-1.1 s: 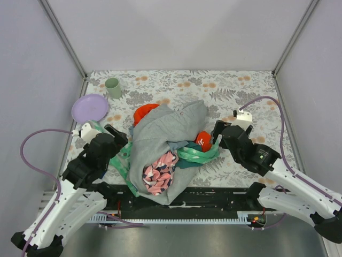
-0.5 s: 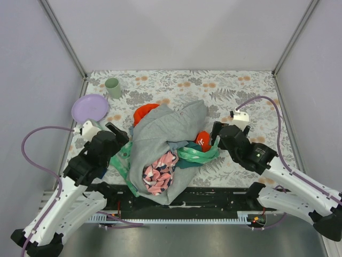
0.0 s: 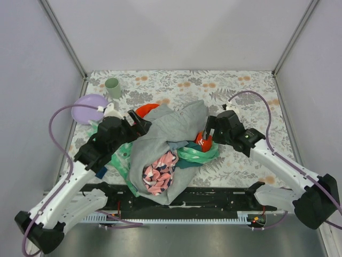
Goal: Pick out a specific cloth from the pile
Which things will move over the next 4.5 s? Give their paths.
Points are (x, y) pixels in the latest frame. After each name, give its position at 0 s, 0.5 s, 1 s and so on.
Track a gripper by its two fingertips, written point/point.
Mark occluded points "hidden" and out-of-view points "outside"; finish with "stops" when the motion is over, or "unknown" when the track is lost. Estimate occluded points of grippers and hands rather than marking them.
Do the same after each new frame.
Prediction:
orange cloth: (172, 127) (173, 127) (179, 123) (204, 105) (235, 84) (275, 83) (259, 99) (247, 90) (243, 107) (243, 108)
green and white cloth: (155, 156) (155, 156) (153, 153) (152, 149) (153, 151) (156, 153) stops
dark teal cloth: (189, 155) (188, 154) (187, 150) (186, 143) (191, 143) (197, 146) stops
left gripper: (150, 124)/(140, 135) (175, 130)/(166, 138) (177, 131)/(170, 139) (176, 131)/(169, 139) (176, 132)/(169, 139) (176, 131)/(169, 139) (171, 125)/(163, 135) (160, 120)/(152, 133) (157, 123)/(150, 135) (149, 126)/(141, 138)
right gripper: (205, 138)/(215, 141) (201, 136)/(208, 138) (208, 122)/(210, 124) (221, 77)/(225, 81) (242, 34)/(245, 40) outside (278, 9)/(282, 11) (273, 38)/(276, 40) (253, 92)/(259, 97) (257, 104)/(266, 113)

